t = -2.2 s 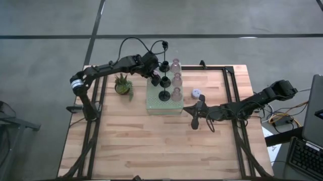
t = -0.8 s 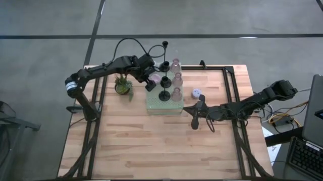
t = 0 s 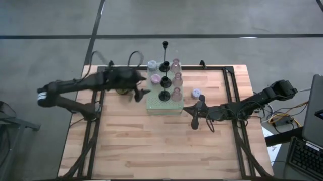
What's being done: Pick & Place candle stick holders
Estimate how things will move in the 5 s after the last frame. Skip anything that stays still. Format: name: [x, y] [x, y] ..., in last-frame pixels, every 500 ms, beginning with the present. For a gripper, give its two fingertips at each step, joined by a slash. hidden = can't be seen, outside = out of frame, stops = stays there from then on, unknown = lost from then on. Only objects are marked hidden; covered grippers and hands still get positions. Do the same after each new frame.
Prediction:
robot's left gripper: [146, 79]/[150, 89] [136, 98]/[135, 111] [130, 101]/[128, 115] [130, 103]/[128, 116] stops
robot's right gripper: [183, 108]/[183, 108] [183, 108]/[183, 108] [183, 108]/[183, 108] [183, 108]/[183, 108] [183, 108]/[183, 108] [185, 115]/[185, 115] [194, 107]/[199, 101] [196, 100]/[201, 91] [196, 100]/[199, 91] [195, 98]/[198, 88] [195, 99]/[197, 90]

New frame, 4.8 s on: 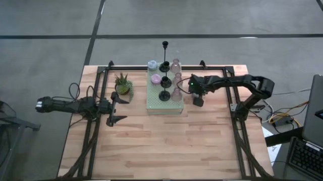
lavender candle jar: [196, 94] [196, 94] [196, 94] [196, 96] [196, 98] [196, 105] [195, 112] [188, 120] hidden hidden hidden
robot's right gripper: [195, 99]/[197, 90] [194, 98]/[196, 89] [195, 100]/[197, 93] [195, 107]/[197, 99] [194, 104]/[196, 96] [199, 103]/[202, 96] [195, 116]/[198, 107] [183, 127]/[185, 117] [172, 135]/[173, 125] [165, 144]/[165, 134] [155, 147]/[154, 137]

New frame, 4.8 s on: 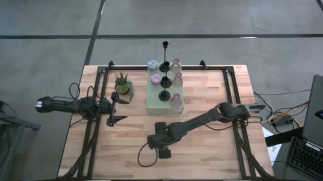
robot's left gripper: [130, 104]/[129, 117] [130, 104]/[128, 116] [130, 105]/[126, 114] [131, 110]/[126, 119] [131, 114]/[128, 126] [132, 119]/[127, 131] [132, 119]/[127, 131] [132, 119]/[127, 131] [132, 119]/[127, 131] [132, 118]/[128, 130] [135, 118]/[131, 130]
robot's right gripper: [159, 147]/[157, 137] [154, 147]/[153, 137] [154, 145]/[153, 134] [154, 144]/[152, 133] [153, 143]/[151, 132] [151, 146]/[150, 135] [153, 145]/[152, 135] [154, 145]/[153, 134] [153, 145]/[152, 134] [155, 148]/[153, 137] [160, 138]/[160, 137]

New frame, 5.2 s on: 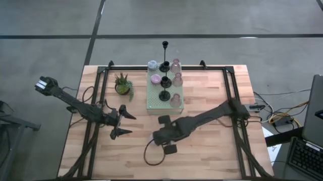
lavender candle jar: [154, 139] [154, 139] [154, 139] [154, 139] [154, 139] [154, 139] [154, 139] [154, 139] [154, 137] [153, 127] [153, 112]
robot's left gripper: [136, 119]/[132, 131] [140, 123]/[136, 135] [150, 126]/[148, 139] [154, 129]/[153, 142] [155, 132]/[154, 145] [156, 133]/[155, 146] [156, 134]/[155, 146] [156, 133]/[156, 144] [155, 133]/[155, 143] [153, 123]/[154, 133] [151, 99]/[155, 109]
robot's right gripper: [161, 136]/[161, 136] [173, 131]/[173, 131] [191, 119]/[191, 119] [200, 116]/[200, 116] stops

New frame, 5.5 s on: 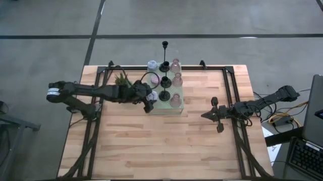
robot's left gripper: [151, 91]/[156, 99] [152, 91]/[157, 100] [152, 89]/[157, 99] [153, 89]/[158, 99] [152, 95]/[154, 102] [146, 115]/[146, 115] [137, 115]/[137, 115] [133, 114]/[133, 114] [130, 111]/[130, 112] [127, 111]/[127, 111] [127, 110]/[127, 110]
robot's right gripper: [201, 116]/[201, 116] [201, 116]/[201, 116] [201, 116]/[201, 116] [201, 116]/[201, 116] [201, 116]/[201, 116] [202, 114]/[202, 114] [203, 114]/[203, 114] [203, 113]/[203, 113] [205, 112]/[205, 112] stops

